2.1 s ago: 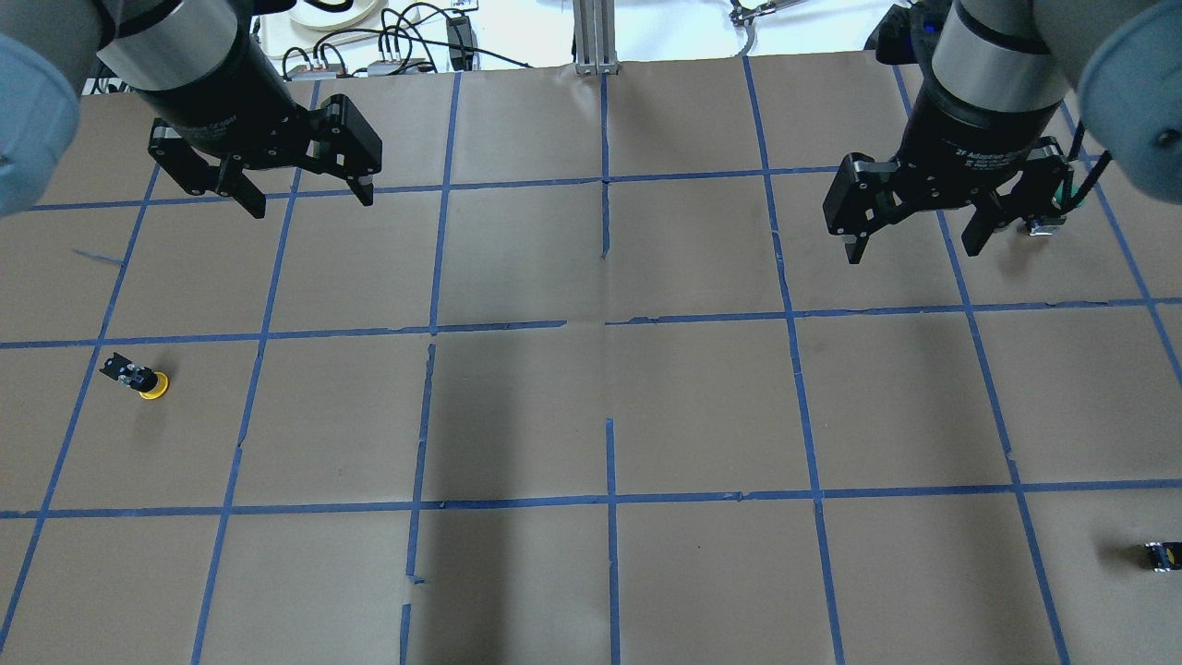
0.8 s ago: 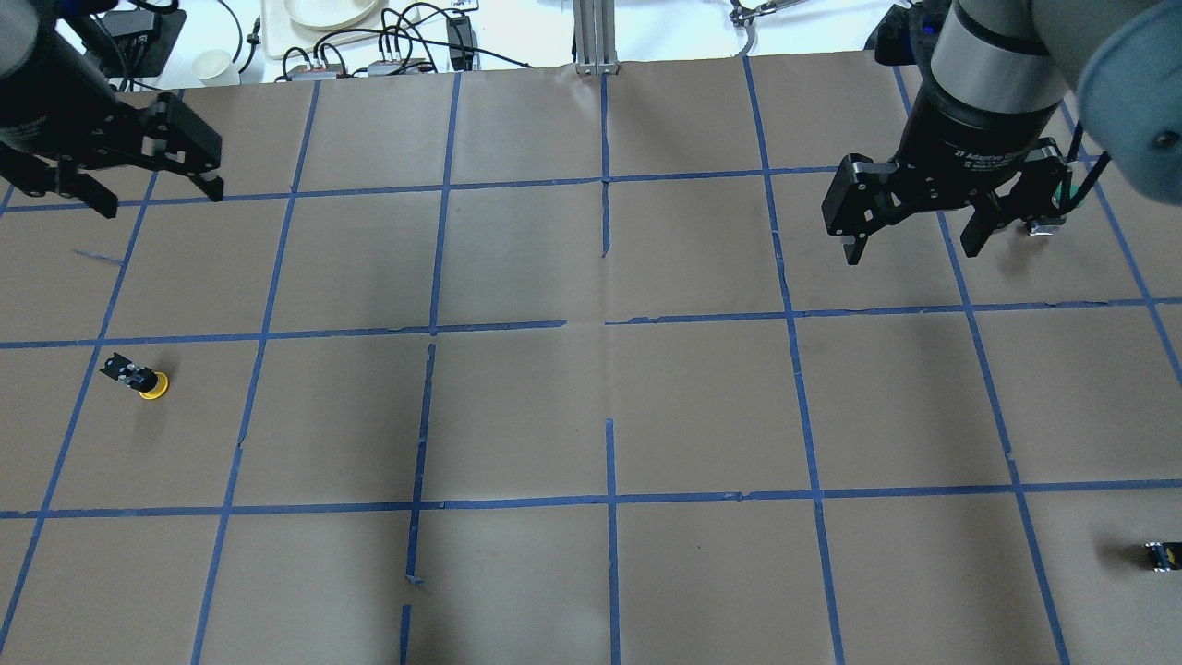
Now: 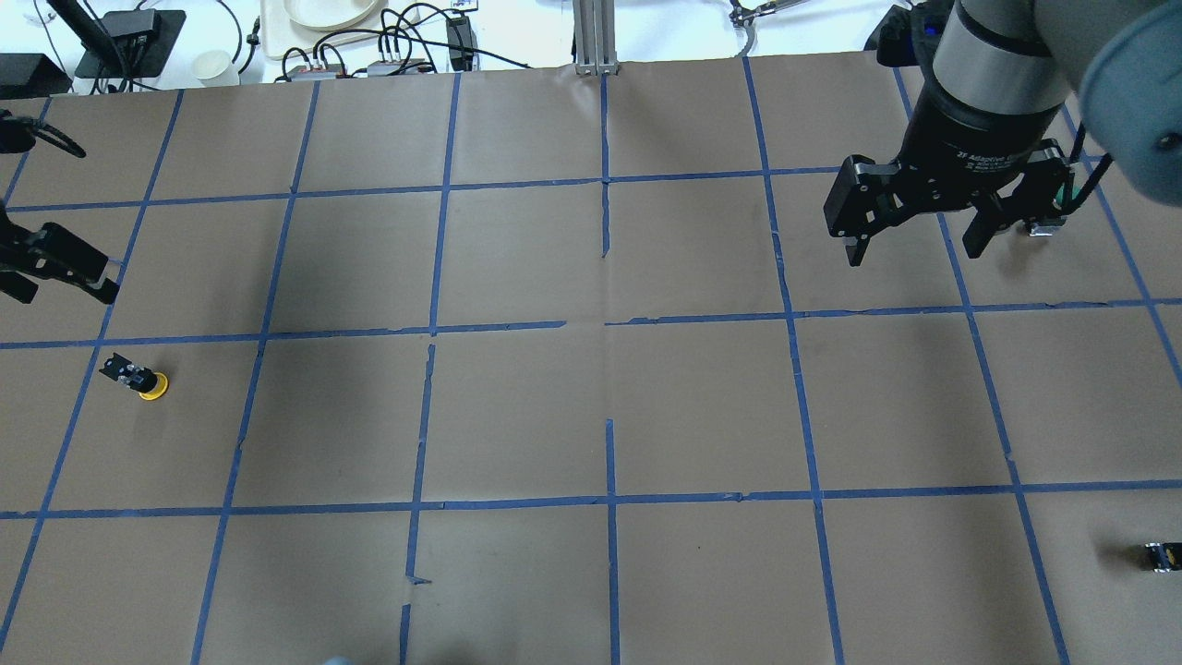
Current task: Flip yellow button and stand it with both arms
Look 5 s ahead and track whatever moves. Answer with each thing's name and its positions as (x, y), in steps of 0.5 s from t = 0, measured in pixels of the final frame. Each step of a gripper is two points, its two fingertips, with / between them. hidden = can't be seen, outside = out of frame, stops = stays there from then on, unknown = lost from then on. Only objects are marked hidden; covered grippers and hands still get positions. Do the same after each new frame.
yellow push button: (135, 377) (135, 377) (135, 377) (135, 377) (135, 377) (135, 377) (137, 377) (193, 362) (306, 313) (442, 240) (563, 182)
robot's left gripper: (32, 300)/(104, 305) (47, 321)/(102, 344) (78, 335)/(131, 361) (96, 342)/(144, 371) (103, 347)/(149, 376) (116, 358)/(145, 376) (117, 359)/(138, 372) (159, 356)/(179, 366) (299, 302)/(317, 300) (456, 221)/(467, 203) (571, 177)/(579, 146)
robot's right gripper: (858, 257)/(967, 249) (856, 257)/(965, 249) (855, 256)/(964, 249) (856, 256)/(965, 248) (853, 255)/(962, 249) (852, 253)/(961, 247) (853, 244)/(962, 237) (852, 227)/(961, 221) (860, 216)/(969, 212) (820, 191)/(922, 219) (788, 136)/(849, 227)

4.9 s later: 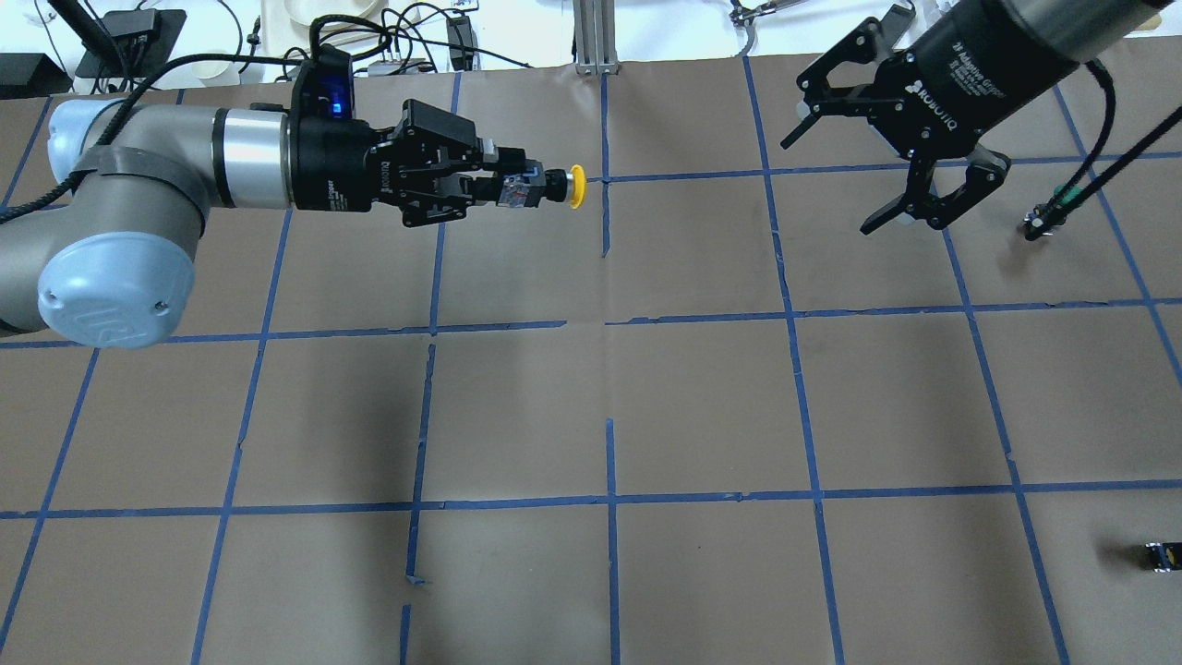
yellow push button: (541, 187) (625, 171) (660, 162) (663, 159) (667, 155) (669, 153) (669, 154) (671, 155) (673, 158) (676, 160) (742, 140)
robot's left gripper: (539, 182)/(547, 154) (628, 171)/(636, 137) (639, 168)/(646, 131) (643, 167)/(650, 129) (646, 161)/(652, 123) (647, 160)/(653, 121) (647, 159)/(653, 121) (648, 163)/(654, 125) (648, 166)/(654, 127) (645, 173)/(653, 121) (617, 188)/(636, 90)
robot's right gripper: (789, 147)/(862, 225) (770, 112)/(808, 219) (749, 122)/(778, 228) (766, 102)/(786, 203) (725, 129)/(746, 227) (704, 124)/(723, 223) (680, 123)/(696, 220) (673, 139)/(687, 222) (669, 155)/(676, 199) (671, 155)/(676, 195) (731, 127)/(735, 166)

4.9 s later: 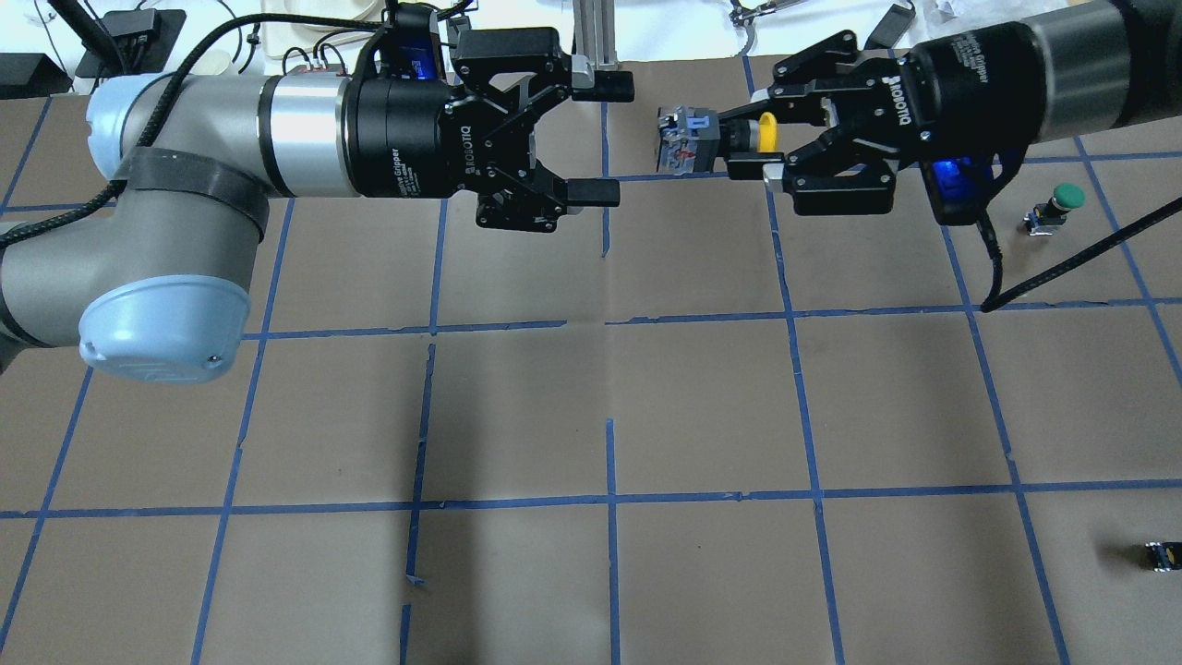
yellow push button: (715, 140) (814, 151) (903, 216) (956, 241) (1063, 233) (1129, 253) (1148, 289) (1133, 317) (1119, 328) (1113, 338) (1109, 346)
robot's left gripper: (627, 187)/(642, 94) (568, 181)/(611, 94) (473, 233)/(541, 179) (334, 263)/(423, 236) (243, 267)/(341, 249) (221, 252)/(318, 237) (239, 191)/(336, 181) (245, 187)/(342, 178) (249, 184)/(345, 175) stops
robot's right gripper: (701, 138)/(706, 178) (798, 130)/(805, 172) (877, 188)/(901, 225) (981, 232)/(1014, 244) (1062, 221)/(1089, 209) (1136, 244)/(1148, 220) (1152, 292)/(1150, 263) (1145, 328)/(1138, 300) (1122, 341)/(1112, 313) (1125, 351)/(1113, 323) (1118, 356)/(1107, 329)

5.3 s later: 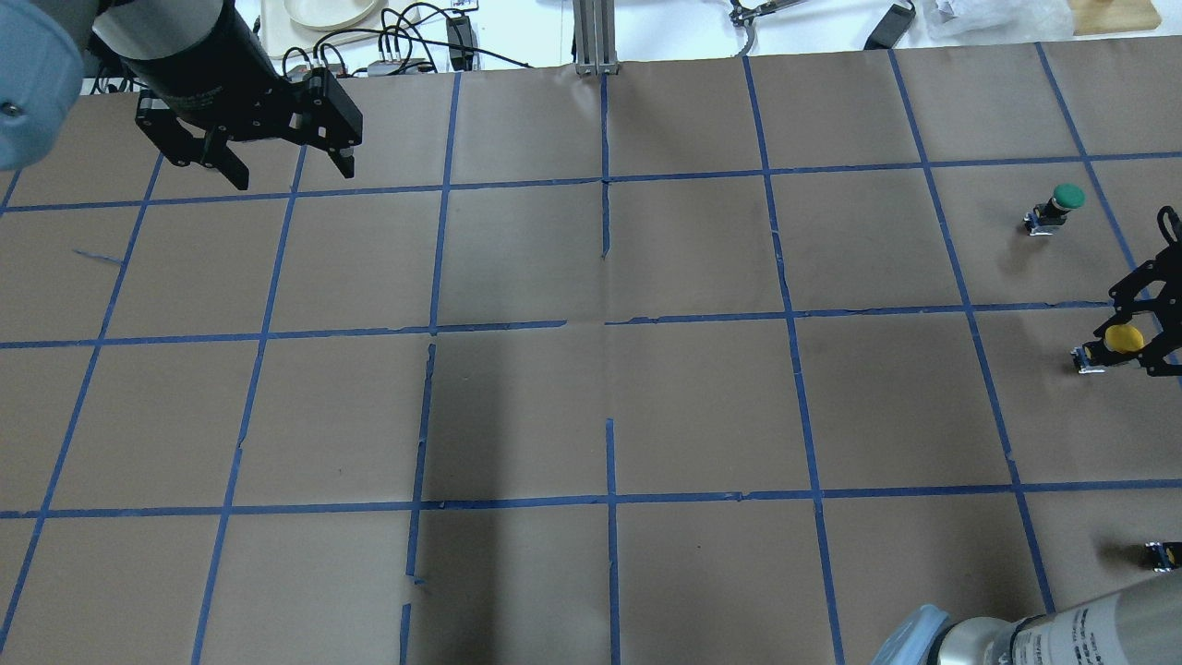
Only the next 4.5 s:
robot's right gripper: (1117, 358)/(1106, 331) (1119, 363)/(1104, 329) (1132, 370)/(1108, 316) outside/(1167, 269) (1162, 287)/(1180, 220) (987, 228)/(1050, 196) (822, 246)/(909, 251) (836, 291)/(948, 297) (906, 293)/(1027, 310) (862, 284)/(973, 295)

